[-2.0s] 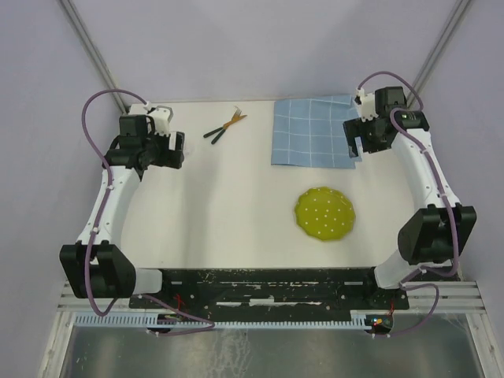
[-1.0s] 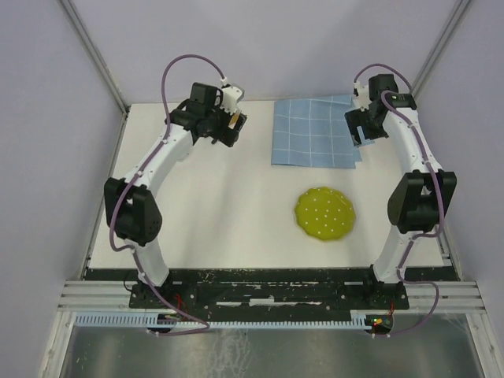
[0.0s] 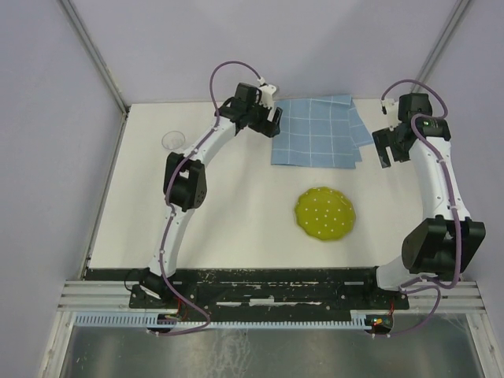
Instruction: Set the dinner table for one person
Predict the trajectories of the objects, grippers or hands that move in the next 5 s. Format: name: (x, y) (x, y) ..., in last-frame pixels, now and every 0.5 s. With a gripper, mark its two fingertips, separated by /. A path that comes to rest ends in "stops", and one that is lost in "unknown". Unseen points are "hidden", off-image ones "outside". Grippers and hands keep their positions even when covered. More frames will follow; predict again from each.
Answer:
green polka-dot plate: (324, 213) (324, 213) (324, 213) (324, 213) (324, 213) (325, 213) (326, 213) (348, 210) (366, 209) (372, 209) (373, 209)
robot's left gripper: (263, 123)/(280, 132) (273, 128)/(290, 134) (263, 140)/(281, 145) (249, 109)/(269, 114) (241, 116)/(262, 121) (237, 109)/(259, 115) (234, 110)/(256, 116) (236, 108)/(257, 115) (237, 104)/(259, 111) (238, 106)/(259, 114) (243, 107)/(264, 115)
robot's right gripper: (391, 164)/(420, 155) (392, 173)/(422, 164) (370, 197)/(395, 189) (347, 202)/(366, 198) (338, 207)/(354, 205) (339, 208)/(348, 207) (346, 210)/(346, 210) (373, 205)/(373, 205) (397, 207)/(397, 207) (397, 209)/(402, 209) (413, 153)/(428, 152)

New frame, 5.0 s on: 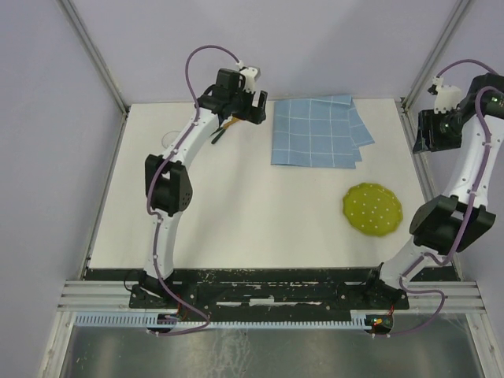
blue checked cloth: (317, 132) (317, 132) (317, 132) (317, 132) (317, 132) (317, 132) (321, 132) (327, 132) stops
robot's left gripper: (245, 110)/(265, 118) (262, 134)/(279, 137) (271, 132)/(286, 133) (274, 132)/(289, 131) (273, 134)/(287, 133) (259, 136)/(274, 134) (276, 139)/(290, 137) (289, 145)/(289, 145) (278, 149)/(278, 149) (264, 146)/(273, 144) (282, 143)/(297, 143)
robot's right gripper: (415, 151)/(430, 150) (416, 185)/(432, 183) (420, 194)/(436, 192) (420, 195)/(437, 193) (422, 195)/(440, 193) (420, 198)/(437, 197) (421, 196)/(439, 195) (423, 197)/(440, 196) (423, 198)/(439, 197) (417, 196)/(434, 196) (418, 199)/(435, 199)

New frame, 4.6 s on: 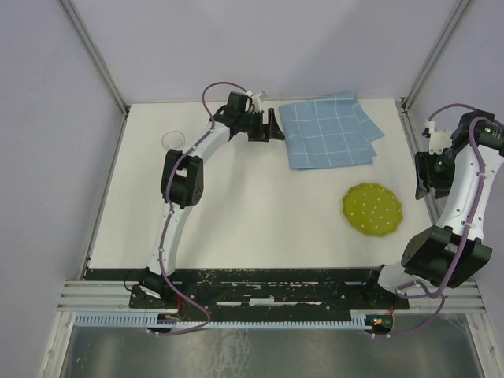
blue checked cloth: (328, 132) (328, 132) (328, 132) (329, 133) (332, 134) (322, 140) (299, 153) (283, 165) (272, 180) (264, 188) (260, 189)
robot's left gripper: (270, 140)/(284, 139) (284, 147)/(299, 147) (288, 154)/(304, 154) (291, 156)/(305, 154) (298, 159)/(298, 159) (283, 164)/(283, 164) (251, 167)/(251, 167) (238, 186)/(238, 186) (225, 196)/(225, 196) (220, 196)/(221, 196) (215, 180)/(223, 182)
robot's right gripper: (417, 196)/(434, 196) (417, 200)/(435, 200) (417, 200)/(435, 200) (419, 203)/(437, 202) (422, 205)/(440, 204) (422, 203)/(440, 203) (417, 197)/(434, 197) (412, 194)/(427, 194) (406, 192)/(420, 193) (370, 181)/(381, 179) (328, 160)/(337, 158)

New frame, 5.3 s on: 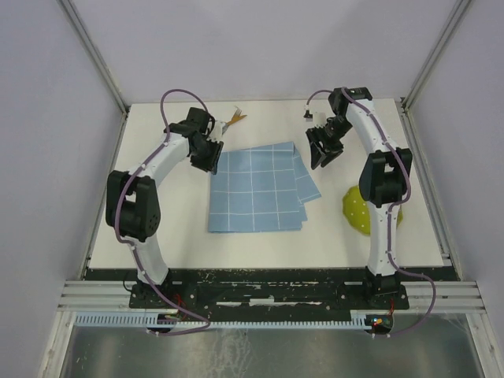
blue checked cloth: (260, 189) (260, 189) (260, 189) (261, 190) (262, 191) (255, 183) (247, 175) (244, 172) (244, 170) (238, 164) (224, 149)
robot's left gripper: (208, 170)/(215, 172) (210, 163)/(216, 165) (210, 163)/(219, 166) (214, 164)/(222, 166) (219, 163)/(219, 163) (219, 147)/(219, 147) (220, 132)/(220, 132) (222, 129)/(222, 129) (229, 128)/(229, 128) (227, 125)/(227, 125) (213, 108)/(213, 108)
robot's right gripper: (313, 167)/(322, 166) (332, 164)/(341, 162) (355, 166)/(365, 164) (360, 168)/(370, 167) (362, 170)/(373, 169) (363, 170)/(374, 168) (362, 171)/(372, 170) (360, 174)/(371, 173) (333, 160)/(343, 156) (334, 161)/(345, 157) (342, 161)/(353, 157)

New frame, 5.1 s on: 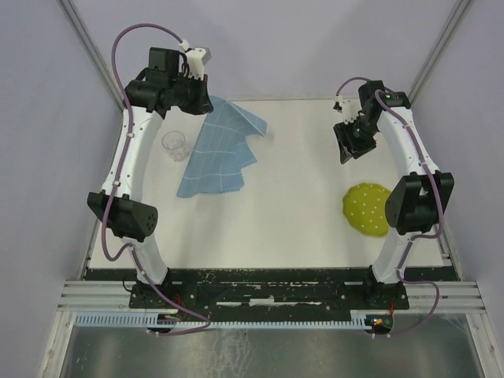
blue checked cloth: (222, 147) (225, 150) (255, 184) (258, 190) (251, 176) (246, 176) (245, 177) (243, 176) (245, 181) (248, 187) (251, 194)
robot's left gripper: (212, 108)/(212, 108) (227, 112)/(227, 112) (299, 169)/(299, 169) (300, 174)/(300, 174) (276, 145)/(276, 145) (270, 144)/(270, 144) (267, 147)/(267, 147) (265, 146)/(265, 146) (259, 144)/(259, 144) (260, 142)/(260, 142) (282, 163)/(282, 163)
robot's right gripper: (342, 161)/(353, 157) (347, 163)/(359, 159) (361, 164)/(373, 161) (351, 169)/(362, 167) (332, 175)/(342, 173) (293, 164)/(302, 161) (283, 166)/(292, 163) (281, 173)/(290, 169) (265, 172)/(273, 169) (270, 166)/(279, 163) (314, 140)/(325, 138)

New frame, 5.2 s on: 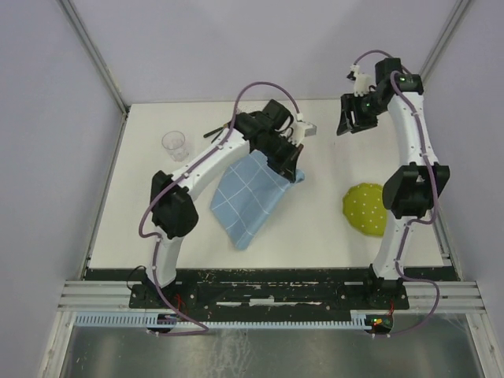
blue checked cloth: (252, 196) (262, 207) (264, 209) (264, 209) (264, 209) (264, 209) (265, 193) (266, 171) (269, 159) (277, 169) (300, 174)
robot's left gripper: (295, 181)/(295, 181) (291, 193)/(305, 205) (242, 159)/(258, 168) (220, 158)/(237, 164) (213, 159)/(231, 166) (211, 162)/(229, 169) (211, 160)/(229, 167) (212, 158)/(229, 165) (215, 161)/(232, 167) (219, 155)/(235, 161) (222, 153)/(238, 158)
robot's right gripper: (337, 133)/(349, 131) (339, 142)/(351, 139) (312, 162)/(321, 158) (290, 175)/(299, 174) (288, 178)/(297, 178) (293, 183)/(302, 183) (285, 193)/(294, 195) (285, 190)/(285, 190) (284, 153)/(284, 153) (288, 170)/(288, 170) (326, 173)/(326, 173)

